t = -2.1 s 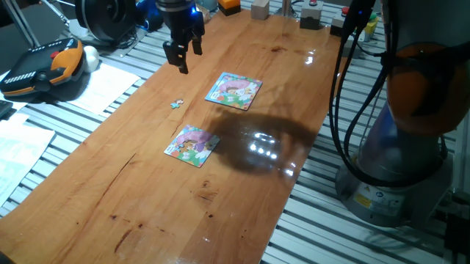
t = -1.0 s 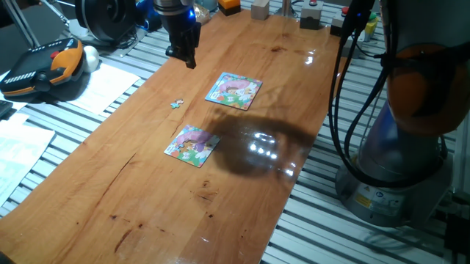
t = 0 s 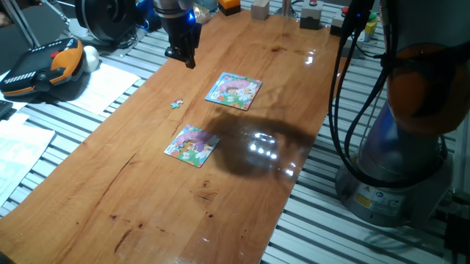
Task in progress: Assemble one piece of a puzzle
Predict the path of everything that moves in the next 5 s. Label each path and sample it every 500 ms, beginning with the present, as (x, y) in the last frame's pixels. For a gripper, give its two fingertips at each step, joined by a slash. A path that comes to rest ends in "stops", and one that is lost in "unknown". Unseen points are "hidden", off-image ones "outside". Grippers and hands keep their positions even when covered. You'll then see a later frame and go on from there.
gripper: (191, 64)/(191, 64) (191, 65)/(191, 65) (190, 68)/(190, 68) (189, 69)/(189, 69) (189, 69)/(189, 69) (189, 69)/(189, 69) (189, 69)/(189, 69) (184, 66)/(184, 66) (172, 57)/(172, 57) (168, 59)/(168, 59) (167, 62)/(167, 62)

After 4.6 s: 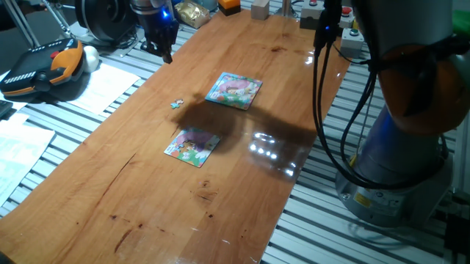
gripper: (168, 60)/(168, 60) (166, 63)/(166, 63) (165, 66)/(165, 66) (165, 70)/(165, 70) (164, 72)/(164, 72) stops

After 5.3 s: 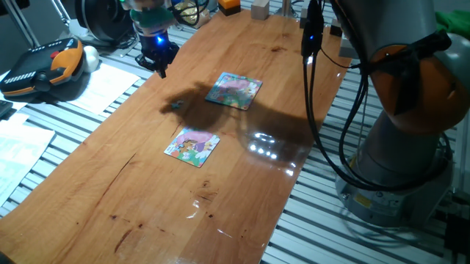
gripper: (162, 74)/(162, 74) (168, 73)/(168, 73) (169, 72)/(169, 72) (169, 72)/(169, 72) (170, 75)/(171, 75) (170, 75)/(173, 75) (173, 77)/(174, 77) (169, 79)/(177, 82) (166, 81)/(178, 86) (166, 85)/(179, 90) (168, 89)/(181, 95)

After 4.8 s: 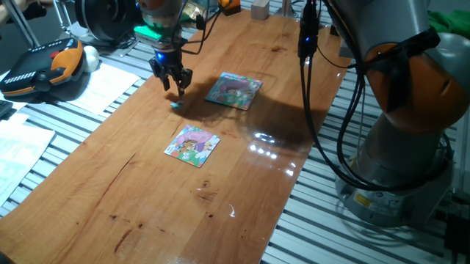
gripper: (168, 88)/(180, 93) (169, 90)/(181, 95) (171, 94)/(183, 99) (173, 95)/(185, 100) (174, 96)/(186, 102) (174, 97)/(185, 102) (175, 99)/(183, 102) (175, 99)/(183, 102) (176, 98)/(183, 101) stops

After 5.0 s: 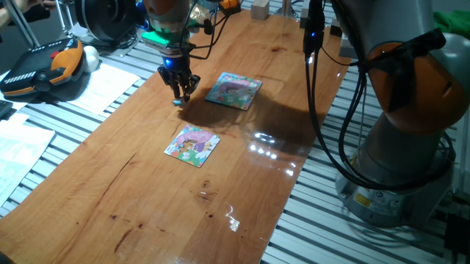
small jigsaw puzzle piece: (179, 101) (181, 103) (180, 101) (179, 100) (179, 100) (179, 100) (179, 100) (180, 104) (181, 113) (181, 122) (182, 127)
gripper: (178, 95)/(185, 98) (180, 98)/(187, 101) (178, 94)/(186, 97) (178, 93)/(185, 96) (178, 93)/(185, 96) (178, 93)/(185, 96) (178, 93)/(185, 96) (180, 97)/(188, 100) (181, 104)/(188, 108) (181, 114)/(189, 118) (183, 121)/(190, 126)

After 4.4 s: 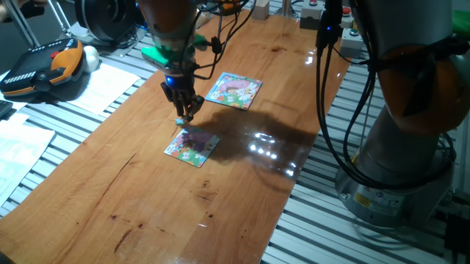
small jigsaw puzzle piece: (181, 121) (182, 126) (183, 131) (183, 133) (183, 133) (183, 133) (183, 136) (182, 140) (182, 144) (185, 145) (187, 146)
gripper: (181, 113)/(189, 117) (182, 119)/(189, 123) (183, 124)/(190, 129) (182, 126)/(190, 130) (182, 126)/(190, 130) (182, 126)/(190, 130) (182, 128)/(190, 131) (181, 131)/(189, 135) (180, 136)/(188, 140) (182, 137)/(191, 140) (184, 138)/(193, 142)

